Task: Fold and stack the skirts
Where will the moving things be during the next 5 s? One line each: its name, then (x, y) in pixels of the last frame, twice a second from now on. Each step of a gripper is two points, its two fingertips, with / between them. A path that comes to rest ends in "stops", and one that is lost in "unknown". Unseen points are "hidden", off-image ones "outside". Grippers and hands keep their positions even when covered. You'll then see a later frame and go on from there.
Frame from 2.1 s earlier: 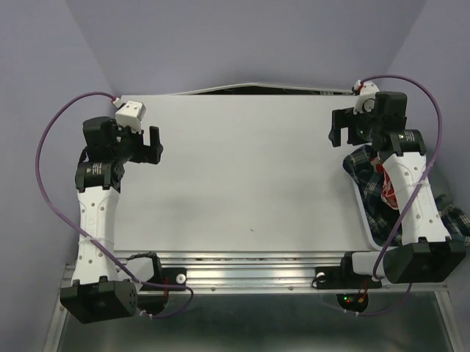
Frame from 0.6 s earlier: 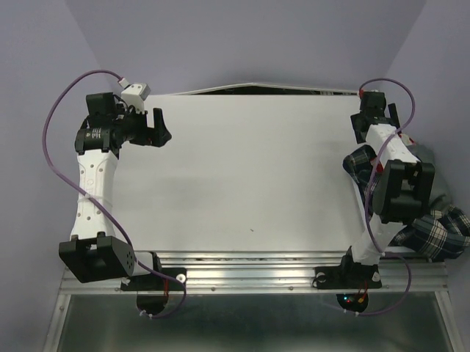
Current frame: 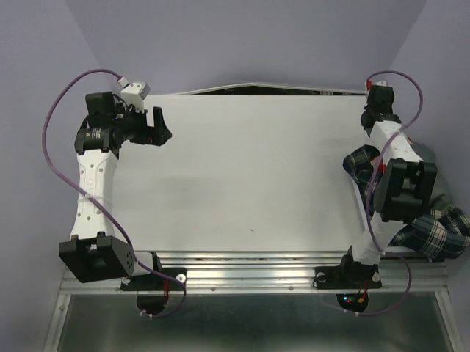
white skirt with red flowers: (394, 168) (385, 134) (314, 123) (260, 138) (237, 178) (238, 179) (242, 181) (242, 181) (237, 182) (230, 184) (225, 186)
robot's left gripper: (149, 130)/(171, 134) (147, 124)/(170, 129) (148, 116)/(170, 121) (147, 124)/(169, 130) (152, 138)/(173, 148) (186, 168)/(195, 175) (168, 184)/(172, 187) (209, 174)/(218, 192) (209, 219)/(210, 222) (183, 211)/(183, 211) (177, 225)/(177, 225)
robot's right gripper: (393, 125)/(393, 125) (409, 59)/(409, 59) outside (240, 122)/(240, 122) (231, 189)/(240, 177) (271, 187)/(283, 181) (291, 201)/(299, 194) (280, 182)/(289, 173) (290, 190)/(298, 184) (288, 198)/(293, 193) (274, 170)/(281, 164)

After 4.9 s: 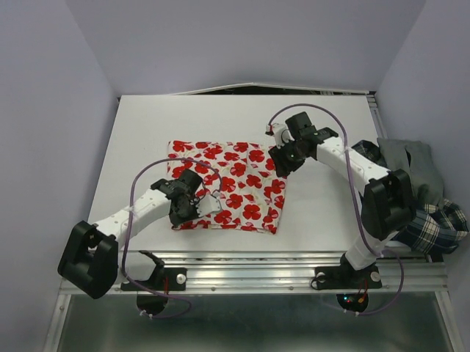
white skirt with red flowers: (226, 186) (220, 188) (223, 193) (227, 191) (234, 168) (234, 168) (237, 177) (233, 192) stops
robot's left gripper: (180, 221)/(180, 221) (162, 208)/(166, 220) (161, 178)/(172, 186) (179, 181)/(179, 181) (176, 127)/(185, 131) (196, 153)/(202, 156) (198, 164)/(203, 166) (198, 160)/(203, 163) (195, 119)/(206, 129) (195, 135)/(202, 142) (192, 136)/(199, 143)
robot's right gripper: (277, 176)/(284, 170) (274, 179)/(280, 174) (284, 202)/(289, 196) (281, 190)/(285, 185) (267, 204)/(272, 199) (262, 168)/(266, 165) (266, 201)/(268, 199) (258, 184)/(262, 179) (269, 135)/(281, 126) (270, 140)/(277, 133) (271, 141)/(279, 131)

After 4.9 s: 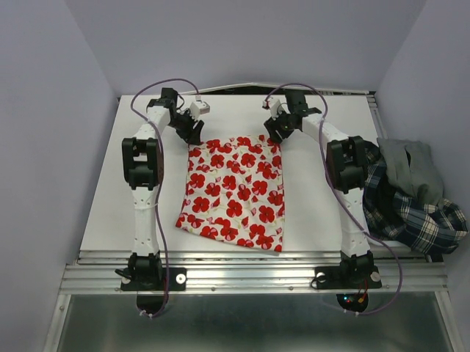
white skirt with red flowers: (235, 191) (235, 191) (235, 191) (237, 188) (237, 173) (235, 156) (230, 169) (228, 176) (228, 178) (230, 183) (231, 185)
robot's left gripper: (194, 137)/(200, 144) (190, 132)/(198, 140) (191, 137)/(195, 142) (193, 142)/(193, 142) (191, 125)/(191, 125) (184, 119)/(184, 119) (178, 154)/(178, 154) (180, 169)/(180, 169) (175, 158)/(175, 158) (181, 198)/(181, 198) (183, 194)/(185, 202)
robot's right gripper: (270, 140)/(278, 132) (270, 129)/(279, 120) (269, 137)/(274, 132) (272, 131)/(272, 131) (274, 114)/(274, 114) (280, 94)/(280, 94) (275, 145)/(275, 145) (273, 151)/(273, 151) (273, 147)/(273, 147) (272, 188)/(272, 188) (264, 185)/(272, 171)

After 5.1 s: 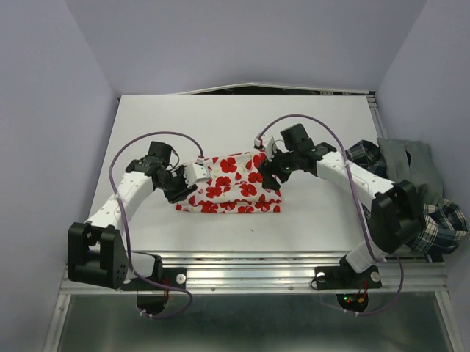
white skirt with red flowers: (231, 185) (231, 185) (222, 166) (221, 163) (225, 169) (228, 174) stops
robot's left gripper: (183, 191)/(186, 199) (188, 190)/(191, 195) (191, 190)/(192, 193) (198, 181)/(201, 185) (218, 199)/(219, 201) (244, 160)/(249, 166) (253, 165)/(259, 171) (254, 164)/(260, 170) (257, 169)/(257, 169) (262, 170)/(262, 170) (260, 169)/(265, 175)
robot's right gripper: (262, 187)/(269, 174) (264, 212)/(269, 200) (263, 171)/(266, 164) (268, 133)/(280, 122) (277, 150)/(284, 149) (270, 159)/(273, 161) (267, 168)/(271, 171) (265, 168)/(268, 172) stops

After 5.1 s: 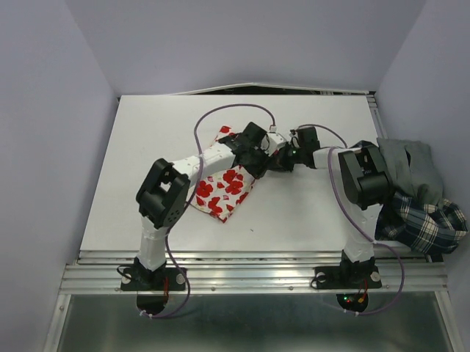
white skirt with red flowers: (231, 173) (235, 160) (235, 160) (235, 160) (235, 160) (235, 161) (237, 169) (239, 176) (241, 183) (243, 186) (245, 192)
robot's left gripper: (255, 167)/(263, 175) (215, 156)/(224, 164) (217, 185)/(223, 191) (229, 186)/(234, 201) (234, 192)/(234, 196) (234, 197)/(234, 197) (238, 203)/(238, 203) (240, 202)/(240, 202) (246, 186)/(246, 186) (247, 199)/(247, 199) (246, 209)/(246, 209)
robot's right gripper: (267, 166)/(267, 166) (264, 138)/(276, 139) (260, 141)/(269, 141) (246, 180)/(254, 180) (249, 181)/(255, 181) (248, 171)/(258, 170) (230, 135)/(236, 137) (218, 167)/(222, 172) (220, 190)/(224, 193) (209, 173)/(215, 171) (219, 156)/(227, 153)

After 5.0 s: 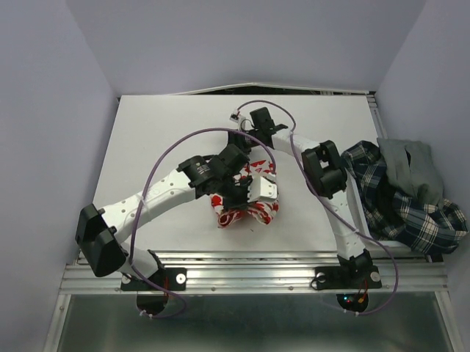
white skirt with red flowers: (245, 192) (246, 201) (247, 204) (248, 205) (248, 205) (246, 204) (235, 199) (210, 188) (207, 187) (216, 171) (228, 148)
robot's left gripper: (246, 209)/(246, 209) (246, 193)/(246, 193) (245, 178)/(245, 178) (244, 172)/(244, 187) (228, 163)/(234, 173) (226, 186)/(230, 188) (216, 176)/(216, 176) (180, 136)/(202, 141) (202, 188)/(221, 190) (208, 174)/(222, 175) (222, 139)/(239, 139)
robot's right gripper: (221, 161)/(228, 159) (228, 184)/(230, 184) (227, 191)/(229, 192) (219, 167)/(227, 168) (242, 132)/(253, 128) (261, 184)/(267, 181) (258, 205)/(263, 204) (222, 182)/(233, 183) (262, 140)/(276, 147) (268, 146)/(284, 150) (261, 128)/(280, 128)

